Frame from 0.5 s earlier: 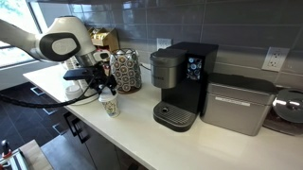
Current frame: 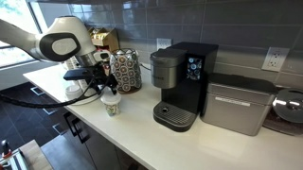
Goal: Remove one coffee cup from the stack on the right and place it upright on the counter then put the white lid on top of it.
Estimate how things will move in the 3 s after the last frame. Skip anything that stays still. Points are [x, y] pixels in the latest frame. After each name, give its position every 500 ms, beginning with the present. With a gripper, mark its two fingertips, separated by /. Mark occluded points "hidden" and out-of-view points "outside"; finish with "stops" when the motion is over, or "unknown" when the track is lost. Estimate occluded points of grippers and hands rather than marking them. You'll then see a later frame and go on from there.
gripper: [115, 94]/[101, 94] [115, 93]/[101, 94] [115, 92]/[101, 93] [109, 85]/[94, 86] [96, 75]/[80, 78] [87, 69]/[71, 73] [84, 69]/[69, 73]

